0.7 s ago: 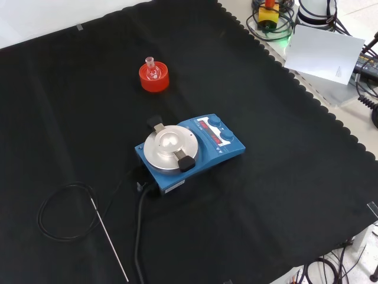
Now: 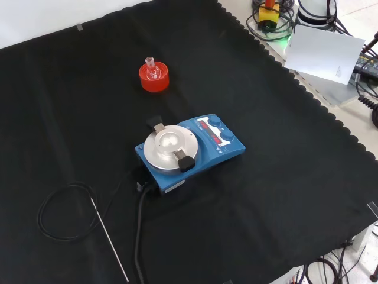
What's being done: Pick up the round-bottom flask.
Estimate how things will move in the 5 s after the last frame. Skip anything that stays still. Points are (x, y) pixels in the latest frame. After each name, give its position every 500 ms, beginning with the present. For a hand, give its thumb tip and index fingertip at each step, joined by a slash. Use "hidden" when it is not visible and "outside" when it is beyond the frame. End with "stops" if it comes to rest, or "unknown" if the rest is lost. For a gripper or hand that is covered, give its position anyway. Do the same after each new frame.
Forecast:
white five-fingered robot hand: outside outside outside outside outside (163, 44)/(138, 38) (161, 49)/(136, 43) (162, 61)/(137, 56) (161, 64)/(135, 60) (160, 66)/(136, 61) (158, 66)/(137, 61)

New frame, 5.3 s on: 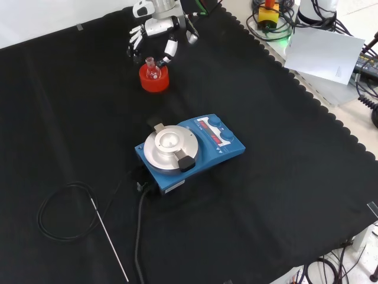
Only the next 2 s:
small glass round-bottom flask: (152, 70) (152, 70) (152, 70) (150, 66) (148, 58)
white five-fingered robot hand: (158, 66)/(138, 62) (156, 66)/(140, 62) (156, 66)/(141, 62) (155, 62)/(140, 58) (154, 54)/(140, 50)

